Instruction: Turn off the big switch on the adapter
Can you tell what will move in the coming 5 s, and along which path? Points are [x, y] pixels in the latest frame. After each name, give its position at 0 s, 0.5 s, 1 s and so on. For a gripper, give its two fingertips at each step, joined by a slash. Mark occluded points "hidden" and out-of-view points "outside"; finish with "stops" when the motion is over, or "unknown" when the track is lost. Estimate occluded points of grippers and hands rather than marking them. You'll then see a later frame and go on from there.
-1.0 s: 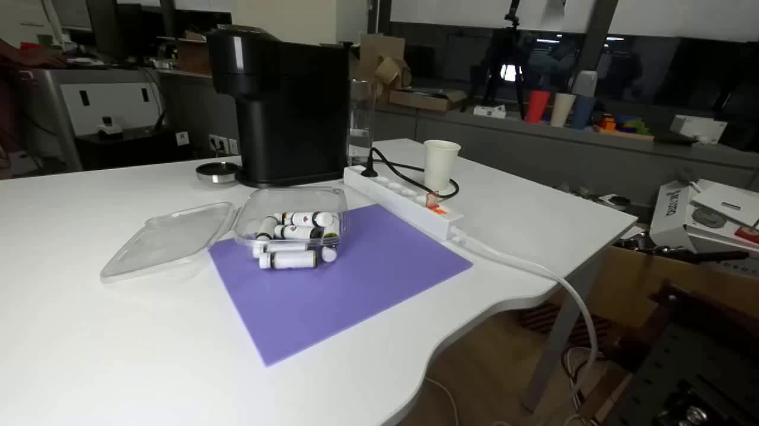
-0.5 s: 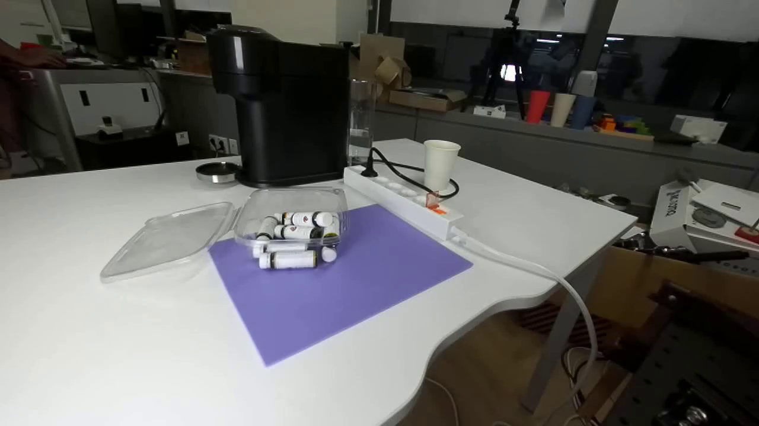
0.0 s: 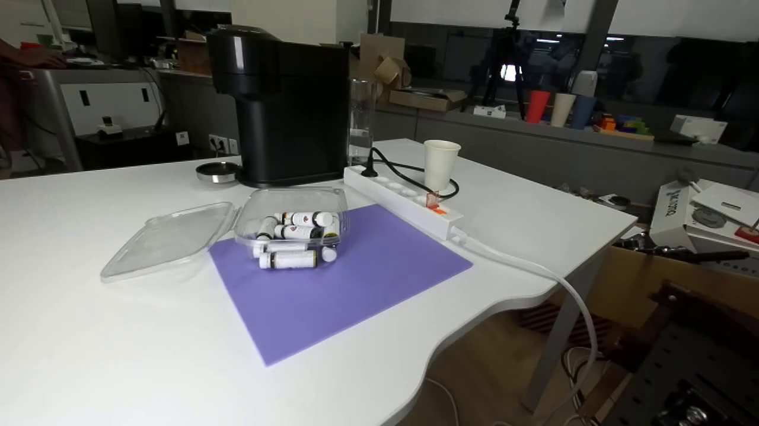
black two-finger robot gripper: outside outside [466, 18]/[545, 8] [463, 49]/[538, 45] [457, 121]/[509, 121] [436, 157]/[461, 152] [432, 167]/[444, 166] [438, 173]/[445, 173] [442, 188]/[448, 187] [444, 200]/[450, 199] [444, 205]/[450, 204]

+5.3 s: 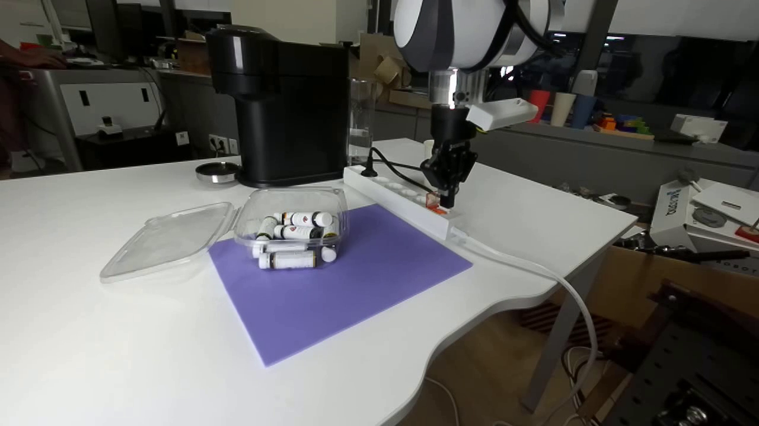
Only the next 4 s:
black two-finger robot gripper: [444, 207]/[449, 207] [432, 209]/[439, 209] [433, 209]/[440, 209] [436, 211]/[443, 211] [438, 214]/[445, 214] [440, 211]/[446, 211] [440, 183]/[449, 182] [430, 145]/[454, 140] [413, 121]/[453, 114]

